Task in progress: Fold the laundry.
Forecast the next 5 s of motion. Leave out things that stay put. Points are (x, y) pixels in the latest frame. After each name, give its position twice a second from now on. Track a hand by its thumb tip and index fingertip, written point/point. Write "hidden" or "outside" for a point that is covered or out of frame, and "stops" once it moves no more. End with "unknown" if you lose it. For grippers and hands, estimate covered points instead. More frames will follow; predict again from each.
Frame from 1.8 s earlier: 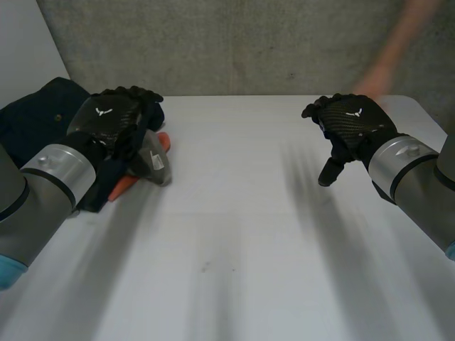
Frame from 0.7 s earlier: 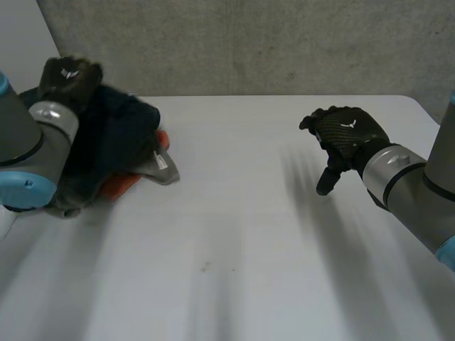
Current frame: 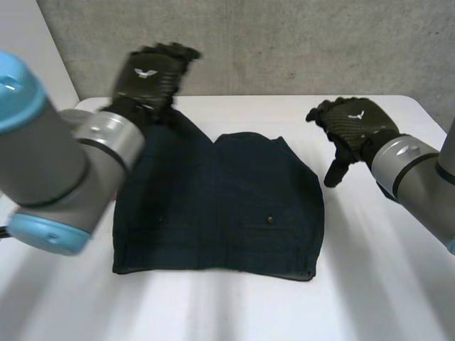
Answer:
dark navy shorts: (212, 202) (210, 202) (215, 200) (250, 197) (285, 193) (299, 192) (300, 193) (276, 110) (265, 152) (255, 195) (250, 212)
left robot hand: (171, 121)/(198, 55) (144, 153)/(169, 90) (126, 181)/(149, 122) (145, 194)/(166, 137) (164, 206)/(184, 153) (176, 205)/(195, 163) (181, 204)/(200, 175) (137, 67)/(150, 43) (145, 88)/(158, 45) (153, 108)/(165, 47) (170, 260)/(189, 201)
right robot hand: (328, 184)/(308, 119) (317, 230)/(296, 181) (313, 263)/(293, 226) (345, 246)/(327, 200) (376, 229)/(361, 174) (355, 269)/(338, 207) (353, 271)/(336, 238) (421, 104)/(398, 71) (386, 117)/(367, 74) (351, 130)/(335, 77) (357, 228)/(330, 174)

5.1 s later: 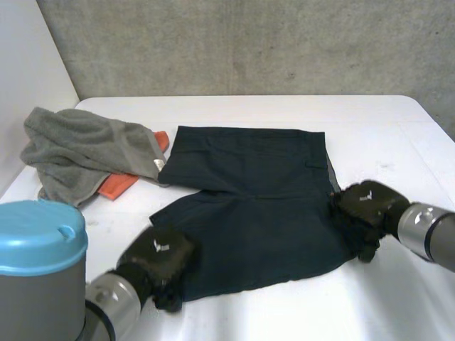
dark navy shorts: (250, 212) (252, 212) (254, 212) (270, 211) (270, 191) (269, 186) (269, 186) (271, 186) (283, 187) (296, 191) (274, 194)
left robot hand: (175, 308)/(196, 252) (178, 295)/(196, 256) (177, 295)/(194, 257) (188, 204)/(201, 175) (199, 144)/(208, 107) (185, 166)/(202, 99) (178, 180)/(197, 109) (177, 187)/(195, 119) (178, 192)/(194, 122) (178, 188)/(191, 115) (197, 173)/(209, 102)
right robot hand: (364, 259)/(332, 206) (365, 251)/(339, 219) (374, 254)/(346, 220) (383, 212)/(358, 185) (352, 154)/(340, 124) (362, 201)/(347, 152) (381, 211)/(364, 165) (396, 205)/(378, 168) (396, 198)/(379, 167) (401, 170)/(378, 141) (334, 163)/(309, 120)

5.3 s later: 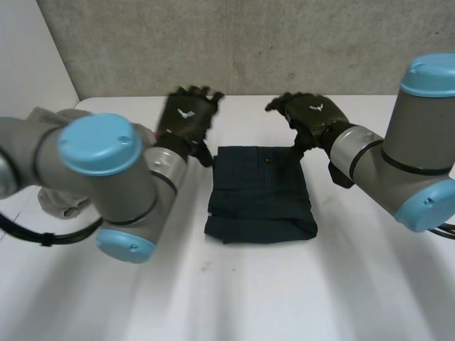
dark navy shorts: (260, 196) (260, 196) (260, 196) (259, 195) (266, 187) (354, 163) (427, 157) (440, 163) stops
gray towel: (92, 158) (92, 158) (92, 158) (92, 158) (92, 158) (92, 158) (92, 158) (92, 158) (92, 158) (98, 149) (105, 139)
left robot hand: (209, 163)/(220, 94) (219, 186)/(236, 135) (228, 192)/(262, 128) (231, 191)/(275, 115) (227, 195)/(271, 122) (229, 193)/(273, 120) (237, 193)/(283, 120) (244, 201)/(293, 127) (184, 140)/(206, 62) (151, 115)/(163, 56) (129, 103)/(137, 68)
right robot hand: (294, 158)/(268, 108) (298, 186)/(278, 142) (308, 221)/(299, 170) (302, 229)/(297, 179) (302, 194)/(297, 161) (396, 161)/(390, 130) outside outside (386, 107)/(370, 50) (358, 157)/(336, 99) (323, 220)/(294, 160)

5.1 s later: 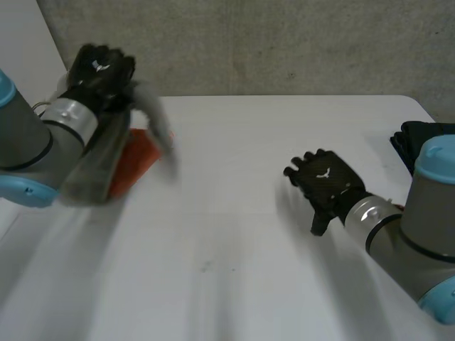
gray towel: (107, 136) (279, 243) (277, 243) (277, 243) (277, 243) (277, 243) (277, 243) (236, 203) (196, 163) (199, 199) (193, 146)
orange towel: (100, 153) (100, 153) (100, 153) (97, 148) (68, 141) (52, 165) stops
left robot hand: (124, 101)/(132, 71) (236, 190)/(262, 116) (122, 180)/(141, 130) (108, 177)/(122, 144) (41, 142)/(49, 121) (71, 158)/(77, 116) (195, 238)/(226, 182) (173, 160)/(197, 114) (151, 82)/(168, 46) (161, 164)/(184, 117) (137, 104)/(155, 65)
right robot hand: (316, 232)/(286, 173) (350, 194)/(333, 130) (320, 254)/(282, 192) (321, 258)/(284, 195) (322, 260)/(286, 197) (322, 259)/(286, 196) (359, 288)/(318, 223) (355, 198)/(331, 144) (350, 107)/(343, 64) (271, 195)/(244, 144) (265, 108)/(249, 80)

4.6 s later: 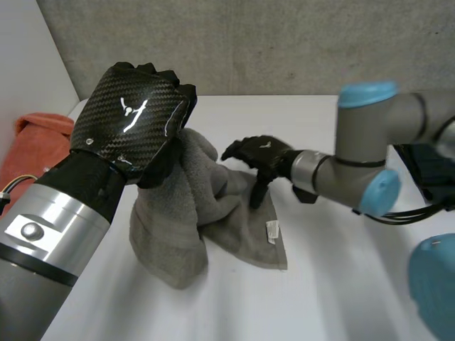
gray towel: (199, 205) (192, 131) (230, 194) (245, 219) (245, 219) (247, 204) (244, 126) (212, 64) (224, 138) (230, 184) (228, 187)
left robot hand: (162, 174)/(186, 124) (131, 87)/(147, 50) (163, 223)/(186, 178) (150, 225)/(170, 175) (140, 204)/(158, 165) (142, 181)/(156, 159) (117, 81)/(125, 55) (105, 95)/(114, 65) (111, 170)/(124, 134) (115, 229)/(130, 190) (114, 257)/(128, 219)
right robot hand: (254, 205)/(223, 157) (268, 84)/(256, 60) (326, 211)/(294, 172) (350, 232)/(317, 183) (348, 233)/(321, 187) (349, 215)/(326, 173) (365, 94)/(352, 65) (360, 89)/(344, 57) (366, 170)/(343, 138) (373, 218)/(346, 186) (380, 216)/(354, 184)

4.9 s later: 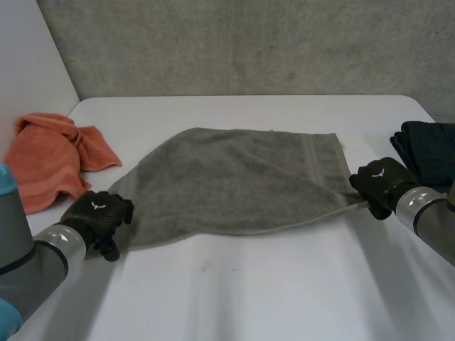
gray towel: (227, 187) (229, 189) (230, 191) (232, 191) (237, 182) (241, 172) (240, 162) (238, 153) (242, 172) (247, 199) (243, 185)
left robot hand: (114, 257)/(129, 219) (114, 258)/(127, 220) (114, 260)/(126, 222) (107, 251)/(119, 214) (76, 201)/(88, 168) (56, 163)/(69, 133) (83, 170)/(94, 141) (109, 177)/(118, 148) (112, 206)/(124, 177) (103, 219)/(114, 191) (121, 187)/(128, 143)
right robot hand: (379, 216)/(353, 184) (383, 214)/(359, 183) (387, 212)/(365, 181) (394, 205)/(373, 174) (418, 175)/(392, 141) (431, 153)/(403, 118) (402, 165)/(377, 133) (374, 177)/(351, 147) (380, 205)/(354, 177) (389, 197)/(365, 172) (361, 138)/(350, 107)

